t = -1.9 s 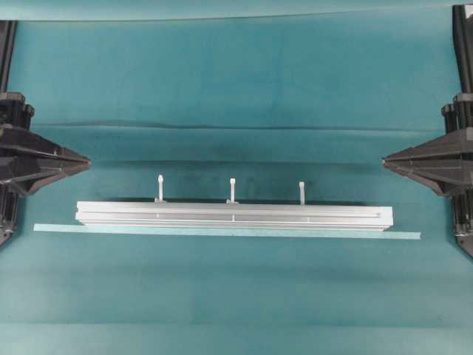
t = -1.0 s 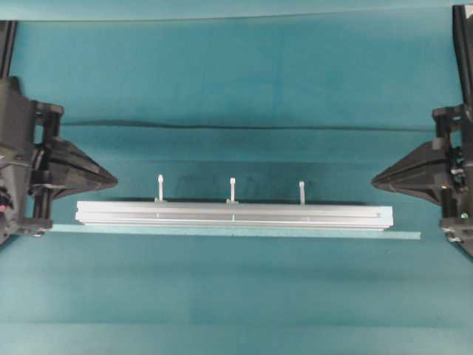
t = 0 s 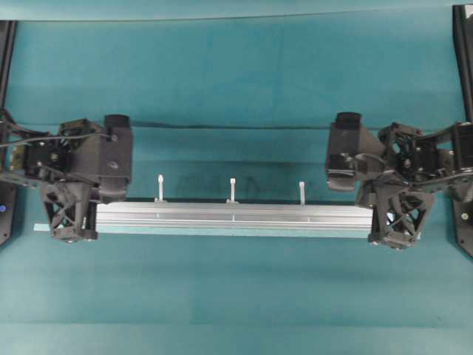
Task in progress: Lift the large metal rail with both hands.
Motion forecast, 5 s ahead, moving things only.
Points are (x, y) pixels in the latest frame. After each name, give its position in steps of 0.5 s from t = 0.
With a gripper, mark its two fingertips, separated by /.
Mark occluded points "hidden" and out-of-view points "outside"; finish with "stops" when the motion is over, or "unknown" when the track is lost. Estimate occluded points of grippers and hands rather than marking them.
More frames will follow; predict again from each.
large silver metal rail: (234, 215) (234, 215) (234, 215) (234, 215) (234, 215) (234, 215) (234, 215) (234, 213) (234, 209) (234, 204) (231, 193)
left black gripper: (112, 200)/(112, 195) (121, 211)/(124, 186) (131, 219)/(134, 184) (141, 225)/(144, 185) (149, 227)/(151, 190) (151, 226)/(153, 196) (153, 225)/(155, 202) (153, 223)/(154, 203) (149, 218)/(151, 199) (145, 214)/(147, 195) (135, 204)/(137, 183)
right black gripper: (350, 202)/(350, 198) (343, 207)/(343, 196) (331, 221)/(332, 190) (326, 230)/(327, 189) (324, 232)/(325, 194) (320, 231)/(321, 199) (316, 229)/(317, 205) (316, 227)/(316, 206) (319, 222)/(320, 202) (322, 218)/(323, 198) (327, 207)/(327, 186)

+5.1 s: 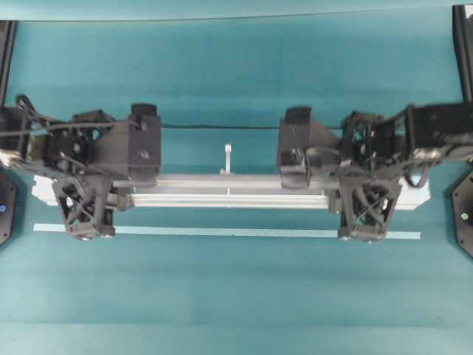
large silver metal rail: (231, 191) (229, 174) (228, 158) (228, 161) (228, 169) (231, 182) (233, 192) (232, 201) (233, 209) (234, 216) (234, 216)
left black gripper: (133, 202)/(135, 180) (120, 187)/(121, 162) (106, 172)/(108, 144) (109, 174)/(110, 147) (115, 181)/(117, 156) (132, 193)/(133, 171) (144, 203)/(145, 183) (149, 211)/(151, 193) (153, 218)/(155, 200) (157, 224)/(158, 206) (157, 224)/(158, 206)
right black gripper: (327, 205)/(328, 183) (338, 192)/(340, 167) (350, 180)/(351, 151) (346, 182)/(348, 154) (339, 187)/(341, 162) (328, 196)/(328, 174) (319, 204)/(320, 184) (312, 213)/(313, 194) (310, 221)/(311, 202) (310, 226)/(311, 209) (311, 227)/(311, 209)

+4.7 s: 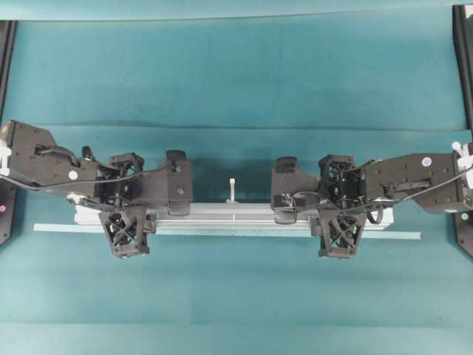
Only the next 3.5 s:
left black gripper: (157, 224)/(158, 206) (157, 224)/(158, 206) (157, 224)/(159, 206) (157, 225)/(158, 206) (155, 230)/(157, 197) (149, 227)/(150, 183) (141, 217)/(142, 173) (133, 208)/(135, 163)
right black gripper: (310, 226)/(311, 209) (311, 227)/(311, 209) (311, 227)/(312, 209) (312, 230)/(313, 207) (313, 237)/(315, 200) (313, 227)/(315, 184) (324, 211)/(326, 167) (343, 199)/(343, 149)

